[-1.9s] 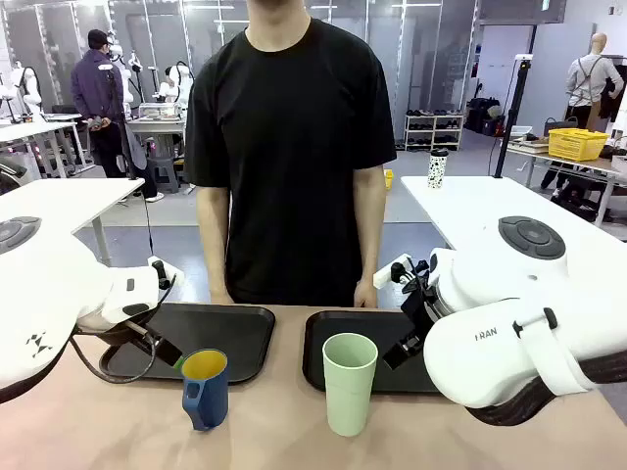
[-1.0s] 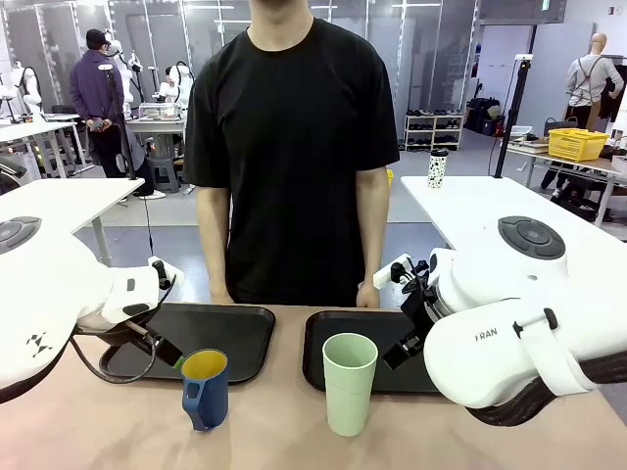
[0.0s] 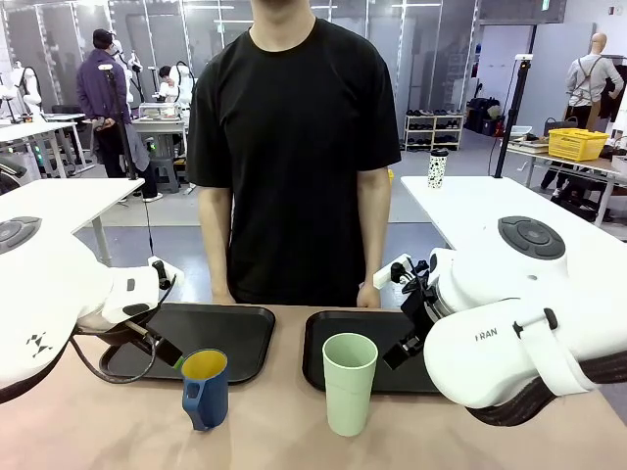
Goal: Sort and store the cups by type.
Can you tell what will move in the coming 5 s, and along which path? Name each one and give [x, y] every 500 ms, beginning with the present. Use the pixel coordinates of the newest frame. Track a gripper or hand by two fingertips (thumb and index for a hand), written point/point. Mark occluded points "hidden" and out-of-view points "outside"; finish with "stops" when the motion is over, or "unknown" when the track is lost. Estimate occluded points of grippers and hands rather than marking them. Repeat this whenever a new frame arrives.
hand on the left: [238, 316]/[228, 330] [239, 316]/[229, 330] [240, 316]/[230, 330] [240, 316]/[230, 330] [239, 316]/[229, 330] [238, 316]/[228, 330] [236, 316]/[226, 330] [234, 316]/[225, 330] [227, 315]/[218, 329] [210, 314]/[201, 328] [220, 315]/[210, 330]
hand on the right: [359, 311]/[364, 323] [359, 311]/[365, 323] [359, 311]/[365, 323] [358, 311]/[364, 323] [357, 312]/[363, 323] [353, 308]/[360, 321] [344, 286]/[356, 307] [335, 264]/[353, 293] [323, 248]/[346, 284] [309, 248]/[332, 285] [311, 253]/[330, 290]
robot's left gripper: [178, 362]/[147, 341] [174, 341]/[141, 319] [181, 316]/[146, 293] [181, 314]/[146, 291] [146, 316]/[109, 298] [95, 327]/[58, 314] [107, 319]/[72, 308] stops
robot's right gripper: [423, 338]/[390, 362] [432, 310]/[395, 333] [440, 276]/[396, 302] [440, 276]/[396, 302] [460, 288]/[416, 308] [493, 293]/[452, 306] [491, 295]/[452, 307] stops

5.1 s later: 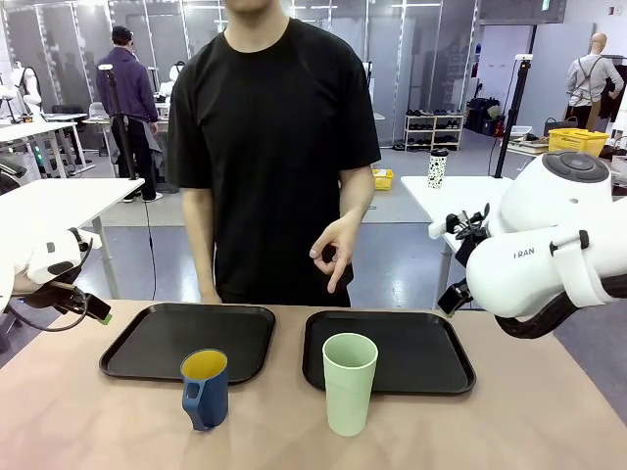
robot's right gripper: [482, 293]/[447, 312] [477, 318]/[469, 357] [473, 330]/[482, 372] [471, 331]/[480, 373] [435, 354]/[447, 395] [410, 364]/[422, 406] [405, 381]/[417, 424] [391, 376]/[399, 416] [388, 356]/[393, 393] [387, 358]/[393, 396] [370, 366]/[378, 402]

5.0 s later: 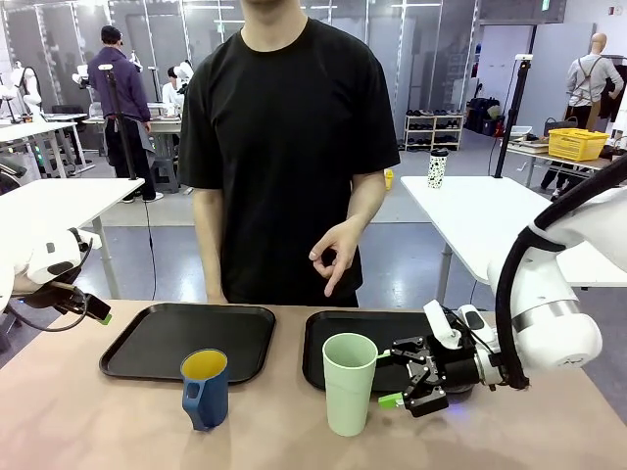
tall light green cup: [349, 383] [349, 383] [349, 383] [347, 383] [344, 382] [343, 382] [342, 381] [341, 379] [343, 371] [351, 344] [356, 340]
hand on the right: [312, 258]/[327, 296] [313, 258]/[328, 296] [313, 258]/[329, 296] [312, 258]/[328, 297] [312, 258]/[328, 296] [312, 258]/[328, 295] [312, 257]/[328, 294] [321, 269]/[334, 297] [342, 298]/[350, 306] [355, 309]/[360, 321] [352, 309]/[357, 321]
robot's right gripper: [370, 366]/[378, 402] [359, 369]/[368, 404] [351, 371]/[363, 406] [341, 373]/[354, 408] [331, 375]/[345, 409] [328, 376]/[343, 410] [325, 377]/[341, 410] [323, 386]/[332, 405] [324, 368]/[338, 398] [337, 339]/[350, 369] [339, 340]/[351, 369]

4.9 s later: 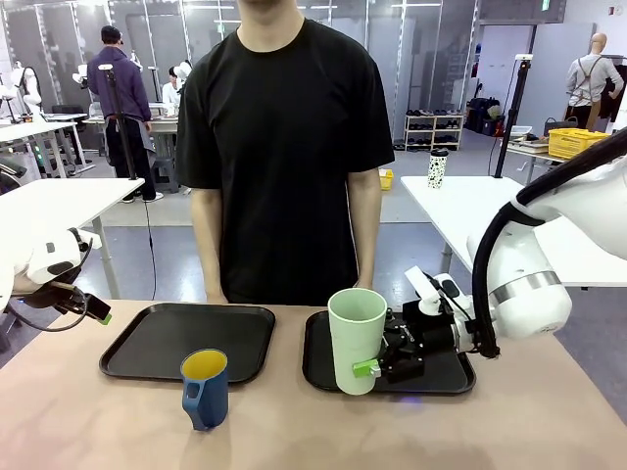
tall light green cup: [357, 340] [356, 341] [356, 341] [356, 341] [343, 333] [310, 313] [276, 296] [246, 291] [227, 298] [219, 307] [219, 313]
hand on the left: [229, 317]/[219, 332] [232, 307]/[221, 321] [228, 277]/[211, 304] [222, 259]/[200, 296] [221, 263]/[198, 300] [229, 263]/[207, 299] [236, 263]/[215, 298] [237, 263]/[217, 298] [238, 265]/[217, 300] stops
hand on the right: [353, 309]/[358, 321] [351, 309]/[356, 321] [347, 304]/[353, 316] [343, 296]/[350, 310] [342, 293]/[350, 307] [345, 298]/[352, 311] [348, 302]/[355, 315] [353, 305]/[358, 317] stops
robot's right gripper: [339, 339]/[352, 369] [339, 340]/[351, 370] [339, 340]/[351, 370] [339, 340]/[351, 370] [339, 339]/[351, 369] [308, 315]/[314, 342] [265, 296]/[268, 320] [240, 292]/[238, 315] [221, 297]/[216, 318] [215, 308]/[210, 327] [217, 314]/[211, 334]

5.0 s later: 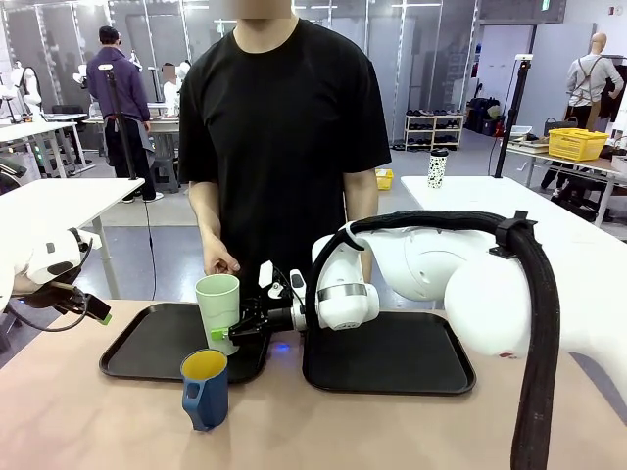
hand on the left: [238, 268]/[217, 305] [239, 268]/[217, 305] [238, 266]/[217, 303] [227, 292]/[216, 312] [228, 305]/[219, 320] stops
robot's right gripper: [217, 314]/[211, 334] [218, 317]/[213, 336] [222, 318]/[216, 339] [226, 320]/[221, 342] [235, 321]/[231, 343] [255, 321]/[249, 342] [279, 320]/[272, 341] [279, 322]/[272, 343] [279, 321]/[272, 342] [297, 327]/[291, 353] [372, 324]/[368, 361]

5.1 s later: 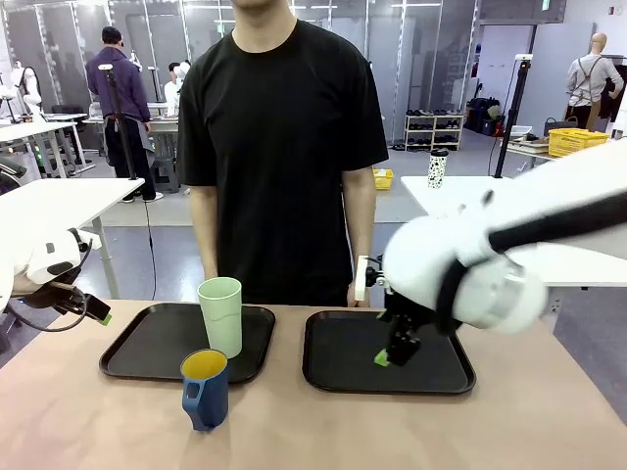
hand on the left: [226, 306]/[218, 321] [226, 306]/[218, 321] [226, 305]/[218, 320] [228, 289]/[216, 310] [228, 248]/[212, 287] [231, 263]/[207, 314] [233, 272]/[206, 322] [235, 274]/[207, 323] [239, 274]/[212, 322] stops
robot's left gripper: [106, 321]/[70, 309] [106, 321]/[70, 309] [106, 321]/[70, 309] [106, 321]/[70, 309] [106, 321]/[70, 309] [106, 321]/[70, 309] [106, 321]/[70, 309] [106, 321]/[70, 309] [116, 339]/[94, 316] [80, 369]/[93, 329] [61, 403]/[92, 362]
robot's right gripper: [387, 323]/[383, 361] [436, 307]/[437, 348] [444, 331]/[448, 370] [444, 325]/[448, 365] stops

